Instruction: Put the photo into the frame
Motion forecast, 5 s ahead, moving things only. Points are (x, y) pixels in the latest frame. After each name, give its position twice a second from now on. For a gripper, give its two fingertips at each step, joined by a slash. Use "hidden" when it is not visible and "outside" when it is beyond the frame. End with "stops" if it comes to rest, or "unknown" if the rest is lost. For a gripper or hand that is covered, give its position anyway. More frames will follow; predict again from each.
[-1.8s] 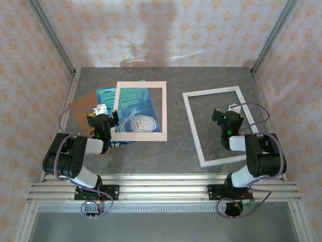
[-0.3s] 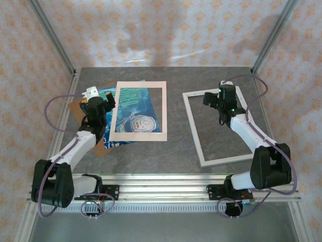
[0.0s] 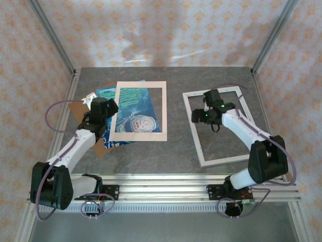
white picture frame: (221, 125) (221, 125) (216, 119) (209, 113) stops
robot's left gripper: (94, 111)/(110, 102) (114, 111)/(128, 102) (114, 114)/(128, 105) (109, 116)/(124, 107) (114, 123)/(129, 115) (114, 126)/(129, 119) (114, 127)/(129, 120) (114, 127)/(129, 120) (111, 127)/(127, 120) stops
robot's right gripper: (196, 118)/(211, 119) (191, 136)/(200, 135) (186, 125)/(190, 124) (177, 116)/(186, 116) (162, 116)/(170, 117) (160, 117)/(168, 119) (159, 117)/(167, 119) (157, 112)/(164, 114) (159, 118)/(163, 120) (154, 115)/(157, 116) (155, 115)/(158, 117)

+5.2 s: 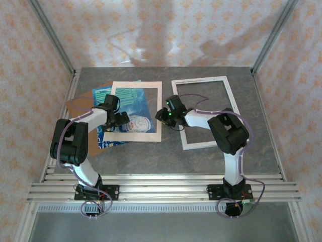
white picture frame: (207, 111) (207, 111) (207, 111) (207, 111) (207, 111) (207, 111) (207, 111) (200, 113) (196, 113) stops
clear plastic sheet: (135, 111) (135, 111) (138, 111) (140, 110) (161, 106) (209, 97) (224, 92) (206, 85) (181, 81) (172, 90) (177, 105)
robot's left gripper: (110, 128)/(125, 121) (110, 128)/(125, 121) (110, 128)/(125, 121) (110, 128)/(125, 121) (125, 111)/(141, 106) (159, 111)/(175, 110) (172, 117)/(185, 117) (166, 120)/(176, 119) (142, 114)/(157, 112) (117, 120)/(131, 113) (124, 116)/(139, 108)
robot's right gripper: (157, 117)/(161, 120) (157, 121)/(160, 122) (155, 118)/(158, 119) (155, 117)/(155, 117) (185, 93)/(185, 93) (241, 81)/(241, 81) (242, 76)/(242, 76) (233, 70)/(233, 70) (206, 59)/(206, 59) (192, 84)/(192, 84) (203, 108)/(203, 108)

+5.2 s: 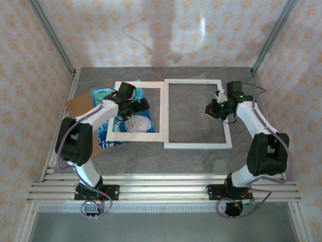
clear plastic sheet: (179, 111) (179, 111) (178, 112) (178, 112) (178, 111) (179, 111) (184, 111) (189, 109) (190, 109) stops
robot's left gripper: (132, 115)/(147, 108) (160, 114)/(175, 110) (159, 116)/(174, 113) (158, 118)/(173, 115) (158, 117)/(173, 115) (153, 114)/(168, 111) (131, 102)/(146, 95) (131, 107)/(146, 100) (131, 108)/(146, 101) (131, 109)/(145, 102) (130, 111)/(145, 103)
robot's right gripper: (205, 113)/(205, 113) (203, 124)/(203, 124) (199, 120)/(202, 123) (195, 111)/(199, 114) (194, 108)/(197, 110) (198, 111)/(198, 111) (208, 113)/(208, 113) (211, 109)/(211, 109) (213, 109)/(213, 109) (214, 105)/(214, 105) (215, 105)/(215, 105)

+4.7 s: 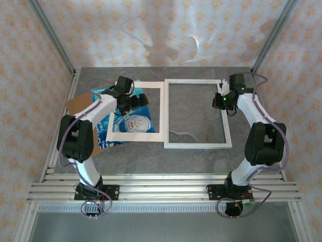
clear plastic sheet: (191, 107) (192, 107) (191, 107) (190, 106) (190, 100) (190, 94) (178, 85) (176, 94) (181, 104) (186, 108) (188, 109)
robot's left gripper: (130, 110)/(145, 103) (131, 111)/(145, 104) (131, 111)/(146, 104) (152, 118)/(167, 115) (157, 126)/(168, 126) (152, 125)/(165, 127) (123, 117)/(140, 111) (126, 119)/(141, 112) (131, 117)/(146, 110) (133, 117)/(148, 110) (134, 117)/(150, 111)
robot's right gripper: (214, 105)/(214, 105) (215, 105)/(215, 105) (214, 104)/(214, 104) (209, 101)/(214, 103) (218, 96)/(218, 96) (221, 75)/(221, 75) (195, 68)/(195, 68) (193, 92)/(193, 92) (203, 100)/(203, 100) (208, 104)/(208, 104) (210, 106)/(210, 106)

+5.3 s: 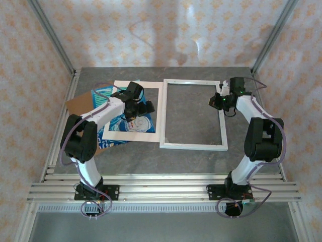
clear plastic sheet: (189, 108) (189, 108) (189, 108) (189, 109) (190, 111) (191, 112) (192, 113) (193, 113) (195, 113) (197, 113) (198, 113)
robot's left gripper: (135, 118)/(151, 111) (136, 117)/(151, 111) (136, 117)/(151, 111) (137, 118)/(153, 112) (140, 119)/(155, 113) (141, 120)/(156, 114) (142, 121)/(158, 115) (151, 124)/(167, 120) (161, 131)/(177, 126) (169, 130)/(184, 126) (128, 118)/(142, 110)
robot's right gripper: (209, 104)/(209, 104) (209, 101)/(209, 101) (209, 101)/(209, 101) (208, 101)/(208, 101) (206, 102)/(211, 105) (209, 104)/(217, 109) (221, 100)/(233, 105) (222, 104)/(237, 113) (232, 96)/(245, 108) (220, 96)/(232, 107) (177, 104)/(186, 109)

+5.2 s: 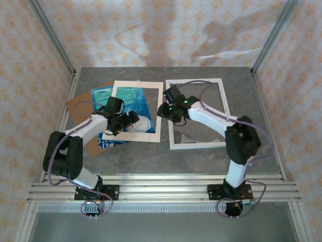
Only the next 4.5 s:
cream mat border: (135, 111) (135, 111) (135, 111) (134, 111) (133, 110) (132, 109) (131, 108) (131, 108) (142, 107) (159, 105)
robot's left gripper: (122, 129)/(136, 120) (119, 136)/(133, 126) (119, 136)/(133, 127) (119, 136)/(133, 127) (119, 136)/(133, 127) (119, 136)/(133, 127) (119, 136)/(133, 127) (119, 136)/(133, 126) (121, 124)/(134, 114) (121, 117)/(134, 107)
robot's right gripper: (161, 114)/(169, 117) (155, 125)/(161, 127) (156, 127)/(162, 129) (155, 127)/(161, 129) (154, 122)/(159, 124) (151, 118)/(155, 121) (149, 110)/(154, 117) (152, 116)/(153, 116) (161, 112)/(161, 112) (198, 112)/(198, 112)

